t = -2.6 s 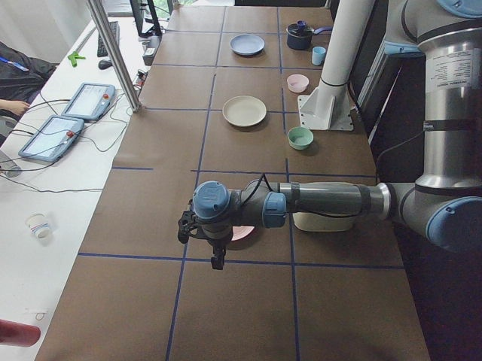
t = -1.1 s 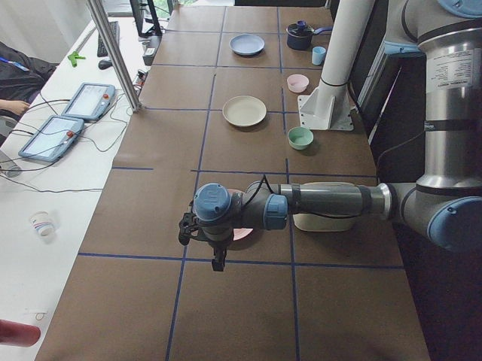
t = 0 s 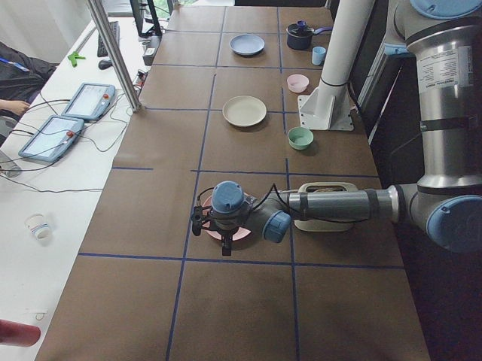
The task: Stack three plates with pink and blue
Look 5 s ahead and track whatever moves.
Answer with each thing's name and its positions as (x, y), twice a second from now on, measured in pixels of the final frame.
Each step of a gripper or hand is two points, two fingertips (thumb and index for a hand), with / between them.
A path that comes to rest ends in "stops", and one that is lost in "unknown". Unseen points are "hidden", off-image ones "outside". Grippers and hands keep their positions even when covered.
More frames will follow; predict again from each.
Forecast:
pink plate: (229, 215) (229, 215) (229, 215) (229, 215) (229, 215) (239, 203) (227, 168) (230, 145) (237, 125) (245, 106) (245, 107)
human hand on the left: (29, 105)/(28, 111) (29, 105)/(28, 111) (29, 105)/(28, 111) (29, 105)/(28, 111) (29, 105)/(28, 111) (29, 105)/(28, 111) (29, 105)/(28, 111) (29, 105)/(28, 111) (29, 105)/(28, 111) (29, 105)/(28, 111) (32, 98)/(33, 102)
robot's left gripper: (227, 250)/(228, 226) (232, 255)/(232, 231) (235, 252)/(234, 230) (239, 251)/(238, 229) (239, 243)/(239, 235) (244, 229)/(244, 228) (235, 202)/(235, 201) (225, 147)/(225, 146) (243, 119)/(243, 119) (256, 116)/(255, 115) (257, 116)/(256, 116)
robot's right gripper: outside outside outside outside outside outside outside outside outside outside (238, 9)/(238, 4)

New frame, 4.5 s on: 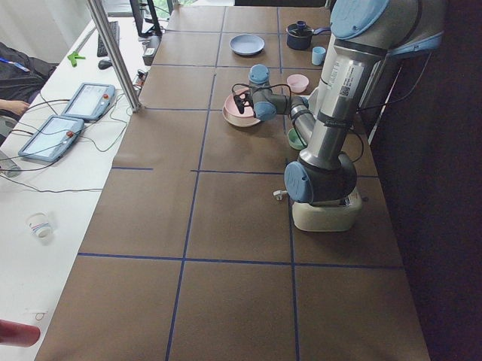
blue plate: (247, 44) (247, 44) (247, 44) (247, 44) (247, 44) (247, 44) (247, 44) (242, 43) (232, 41) (222, 39) (226, 57)
human hand on the left: (29, 105)/(28, 111) (32, 98)/(34, 102) (35, 90)/(40, 92) stops
robot's left gripper: (256, 116)/(256, 115) (257, 116)/(256, 115) (257, 119)/(252, 108) (254, 113)/(246, 97) (253, 110)/(245, 95) (251, 110)/(243, 94) (250, 111)/(242, 95) (246, 125)/(241, 109) (236, 153)/(235, 135) (228, 182)/(232, 163) (219, 206)/(226, 186)
robot's right gripper: outside (238, 9)/(238, 5) (238, 21)/(239, 16) (240, 32)/(240, 26) (246, 35)/(246, 29) (248, 37)/(248, 32) (248, 36)/(248, 35) (244, 30)/(244, 30) (235, 23)/(235, 23) (226, 28)/(226, 28) (231, 48)/(231, 48)

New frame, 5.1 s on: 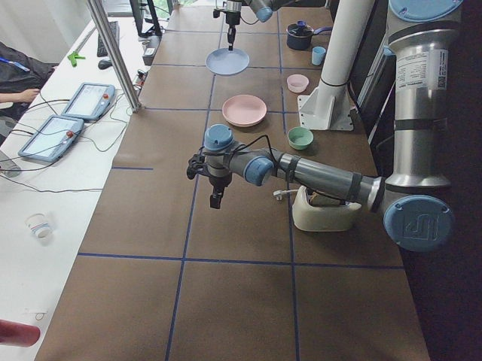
blue plate: (227, 61) (241, 88) (244, 98) (244, 105) stops
white stick with green handle: (85, 43) (85, 43) (85, 43) (85, 43) (85, 43) (85, 43) (83, 42) (81, 42) (75, 32) hidden hidden
human hand on the left: (35, 89)/(40, 90) (35, 89)/(40, 90) (35, 89)/(40, 90) (35, 89)/(40, 90) (36, 88)/(40, 90) (36, 88)/(41, 90) (47, 78)/(53, 77) (60, 66)/(66, 63) (55, 50)/(60, 44) outside outside
robot's left gripper: (218, 209)/(225, 189) (215, 219)/(223, 199) (214, 229)/(222, 208) (214, 231)/(223, 209) (215, 233)/(223, 211) (219, 246)/(225, 222) (220, 261)/(226, 234) (219, 265)/(225, 239) (220, 268)/(226, 241) (220, 270)/(226, 243) (221, 272)/(226, 244)
robot's right gripper: (233, 54)/(233, 54) (245, 77)/(245, 77) (246, 85)/(246, 85) (247, 87)/(247, 85) (241, 81)/(243, 76) (227, 50)/(226, 42) (223, 21)/(220, 14) (227, 8)/(224, 3) (233, 4)/outside (241, 1)/outside (240, 0)/outside

